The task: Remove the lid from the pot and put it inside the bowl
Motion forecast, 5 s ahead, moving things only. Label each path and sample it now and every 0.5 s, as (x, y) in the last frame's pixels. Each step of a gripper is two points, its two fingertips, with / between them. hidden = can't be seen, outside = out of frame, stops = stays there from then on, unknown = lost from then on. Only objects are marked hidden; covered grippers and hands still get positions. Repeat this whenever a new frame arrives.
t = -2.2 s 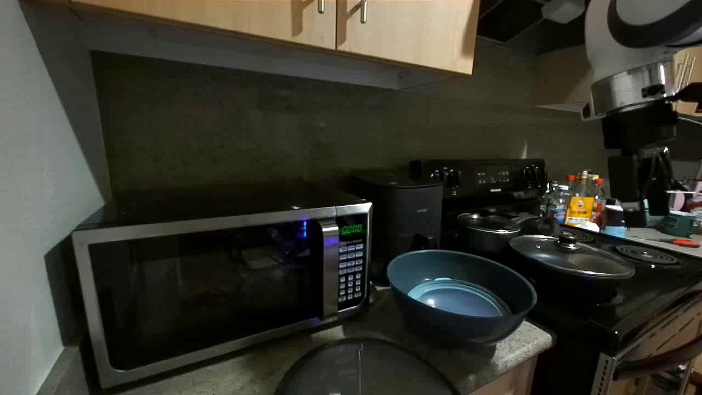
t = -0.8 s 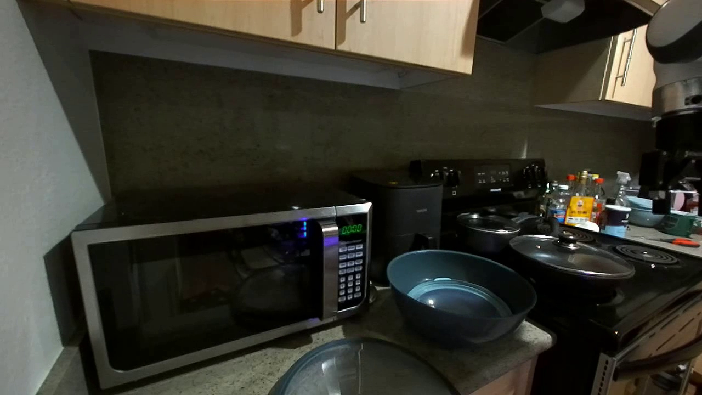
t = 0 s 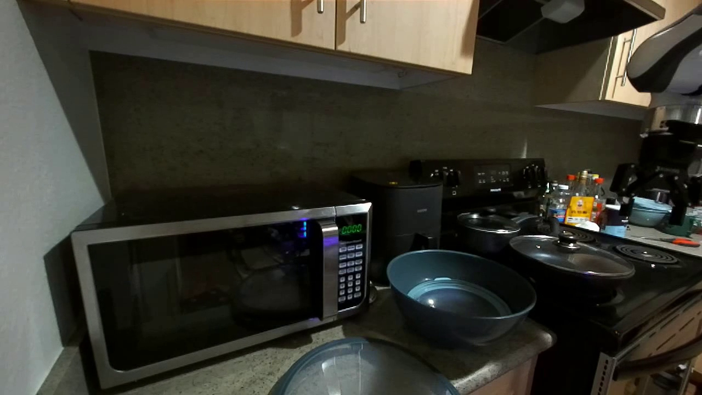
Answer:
gripper: (674, 225)/(626, 217) (667, 227)/(620, 219) (677, 236)/(632, 234) (672, 245)/(629, 246) (640, 238)/(608, 240) (611, 239)/(587, 240) (605, 242)/(583, 244) (589, 245)/(567, 247) (568, 239)/(549, 242) stops

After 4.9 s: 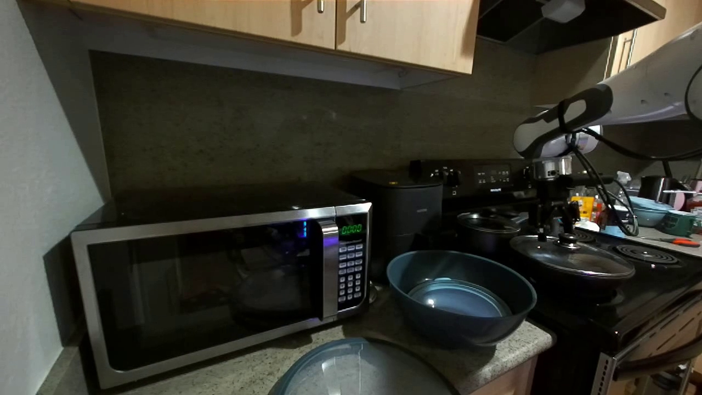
glass lid with black knob: (571, 256) (571, 256) (571, 256) (571, 256) (570, 256) (569, 254) (562, 244) (553, 229) (530, 239) (517, 241) (509, 239)
gripper: (569, 238)/(544, 241) (568, 240)/(543, 243) (576, 241)/(550, 244) (576, 242)/(554, 245) (573, 241)/(559, 243) (573, 241)/(559, 242) (557, 220)/(545, 222) (554, 212)/(542, 214) (533, 225)/(523, 229) (510, 223)/(503, 231) (510, 223)/(503, 231)

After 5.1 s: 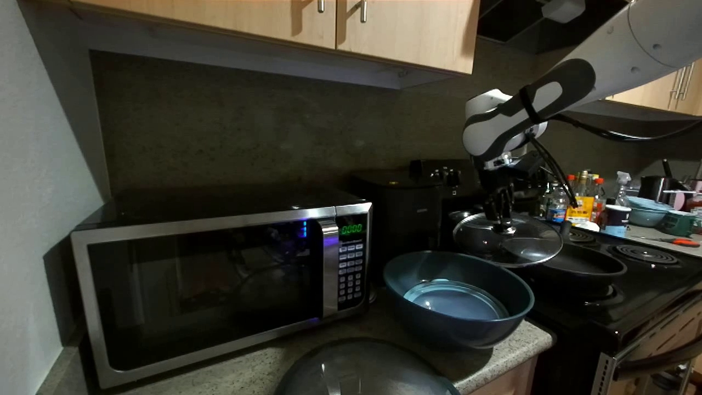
glass lid with black knob: (508, 239) (499, 203) (492, 188) (469, 223) (441, 260) (443, 263) (459, 260) (472, 259) (471, 267) (464, 292) (462, 294)
gripper: (508, 222)/(501, 229) (492, 181)/(485, 190) (496, 160)/(487, 170) (466, 203)/(459, 214) (434, 243)/(428, 256) (443, 239)/(437, 251) (462, 226)/(454, 237) (471, 237)/(464, 247) (471, 240)/(464, 251) (458, 270)/(453, 283) (453, 258)/(444, 279)

